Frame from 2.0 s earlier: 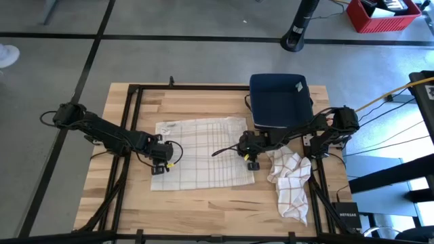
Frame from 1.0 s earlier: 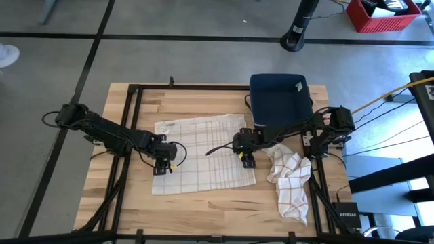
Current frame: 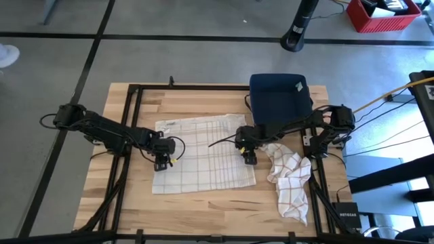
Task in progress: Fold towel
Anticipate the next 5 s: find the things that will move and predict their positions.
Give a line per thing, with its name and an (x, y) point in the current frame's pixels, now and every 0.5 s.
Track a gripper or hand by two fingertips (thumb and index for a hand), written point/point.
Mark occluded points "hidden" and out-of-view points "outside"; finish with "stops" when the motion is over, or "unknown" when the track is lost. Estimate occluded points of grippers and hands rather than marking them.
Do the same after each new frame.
white checked towel: (203, 155) (203, 155) (203, 155) (204, 155) (204, 155) (205, 155) (205, 155) (203, 146) (202, 134) (203, 126) (204, 139)
robot's left gripper: (166, 152)/(167, 159) (168, 149)/(168, 157) (166, 149)/(167, 158) (166, 149)/(167, 158) (166, 151)/(167, 156) (165, 155)/(165, 155) (163, 152)/(163, 152) (157, 136)/(157, 136) (157, 118)/(157, 118) (167, 141)/(167, 142) (163, 167)/(163, 168)
robot's right gripper: (242, 156)/(242, 146) (239, 154)/(238, 144) (238, 154)/(238, 144) (242, 153)/(241, 143) (244, 154)/(244, 148) (245, 148)/(245, 147) (245, 147)/(245, 147) (243, 133)/(243, 133) (241, 115)/(241, 115) (243, 137)/(243, 137) (245, 160)/(245, 158)

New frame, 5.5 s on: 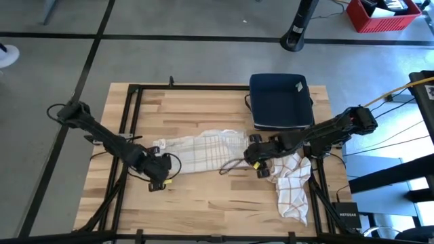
passer-by's hand: outside outside outside outside outside outside outside (34, 59)/(40, 65) (125, 8)/(131, 11) (225, 18)/(229, 24) (291, 44)/(288, 51)
robot's left gripper: (163, 169)/(164, 176) (169, 147)/(172, 153) (158, 143)/(163, 148) (167, 130)/(172, 135) (160, 139)/(164, 143) (174, 131)/(178, 137) (171, 138)/(175, 143) (176, 136)/(180, 142) (178, 151)/(180, 157) (177, 153)/(179, 158) (184, 140)/(187, 146)
robot's right gripper: (249, 164)/(248, 155) (232, 147)/(232, 139) (242, 146)/(242, 137) (228, 139)/(228, 131) (229, 146)/(230, 137) (220, 143)/(221, 135) (214, 147)/(214, 139) (211, 146)/(212, 138) (221, 166)/(221, 158) (222, 168)/(223, 160) (225, 132)/(228, 124)

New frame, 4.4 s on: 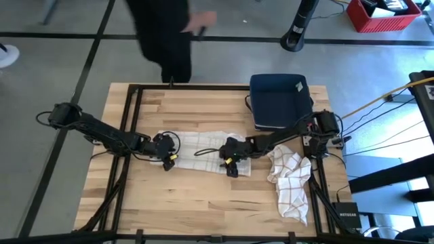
white checked towel: (203, 152) (205, 155) (205, 155) (206, 159) (207, 161) (206, 165) (207, 169) (207, 168) (206, 168) (204, 165) (203, 165)
passer-by's hand: (212, 13)/(216, 18) (279, 39)/(277, 47) (337, 62)/(330, 68) outside outside outside outside outside outside outside outside
robot's left gripper: (174, 152)/(176, 157) (184, 142)/(186, 148) (184, 141)/(187, 147) (185, 140)/(188, 146) (185, 140)/(188, 146) (185, 140)/(188, 146) (185, 140)/(187, 146) (186, 139)/(189, 144) (172, 138)/(176, 143) (176, 137)/(180, 142) (167, 138)/(172, 142)
robot's right gripper: (222, 167)/(223, 159) (223, 140)/(226, 132) (224, 143)/(224, 135) (228, 147)/(227, 139) (230, 140)/(230, 131) (226, 153)/(225, 145) (228, 157)/(227, 149) (229, 150)/(229, 142) (231, 156)/(232, 148) (229, 155)/(229, 146) (222, 158)/(223, 150)

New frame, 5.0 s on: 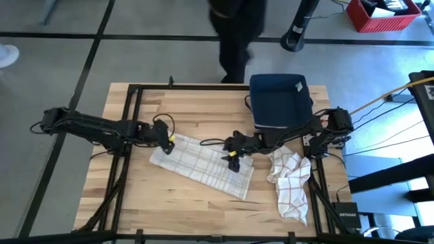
white checked towel: (203, 165) (203, 165) (204, 165) (207, 165) (210, 167) (215, 171) (219, 174) (219, 174) (221, 174) (228, 177) (230, 181)
robot's left gripper: (167, 138)/(172, 142) (160, 147)/(165, 150) (170, 149)/(171, 151) (181, 152)/(181, 152) (185, 165)/(185, 165) (193, 177)/(193, 177) (196, 175)/(196, 177) (185, 168)/(185, 175) (183, 164)/(183, 170) (185, 164)/(185, 170) (193, 160)/(194, 166)
robot's right gripper: (222, 158)/(223, 150) (220, 158)/(221, 150) (219, 159)/(220, 151) (214, 161)/(214, 152) (202, 166)/(201, 155) (199, 173)/(198, 164) (200, 171)/(200, 171) (208, 170)/(208, 170) (224, 179)/(224, 178) (250, 176)/(250, 176) (251, 179)/(251, 179)

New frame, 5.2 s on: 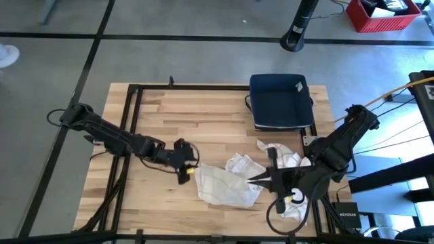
white checked towel: (230, 182) (230, 182) (230, 182) (225, 168) (214, 146) (202, 125) (203, 125) (215, 160) (219, 193) (218, 197) (218, 197)
robot's left gripper: (197, 161)/(198, 167) (197, 168)/(198, 173) (197, 169)/(198, 172) (190, 157)/(190, 157) (154, 105)/(154, 105) (136, 75)/(137, 75) (148, 85)/(148, 86) (176, 161)/(176, 161) (192, 180)/(192, 181) (190, 179)/(190, 185) (158, 158)/(163, 162)
robot's right gripper: (248, 182)/(248, 182) (247, 183)/(247, 183) (247, 183)/(247, 183) (247, 168)/(247, 167) (243, 133)/(243, 133) (255, 105)/(256, 105) (260, 98)/(260, 97) (259, 162)/(259, 162) (246, 179)/(246, 179) (249, 181)/(248, 175) (223, 179)/(224, 169)

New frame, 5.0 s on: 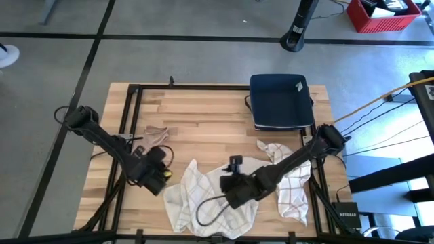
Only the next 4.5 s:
small pink cloth: (149, 144) (151, 142) (179, 153) (185, 156) (182, 154) stops
robot's left gripper: (158, 158)/(163, 162) (152, 158)/(155, 160) (173, 184)/(173, 186) (169, 170)/(170, 171) stops
robot's right gripper: (223, 179)/(224, 169) (214, 176)/(215, 166) (206, 185)/(205, 174) (187, 166)/(188, 156) (177, 162)/(179, 153) (184, 143)/(187, 136) (183, 152)/(185, 143) (185, 147)/(187, 139) (190, 128)/(194, 120) (189, 147)/(189, 139)

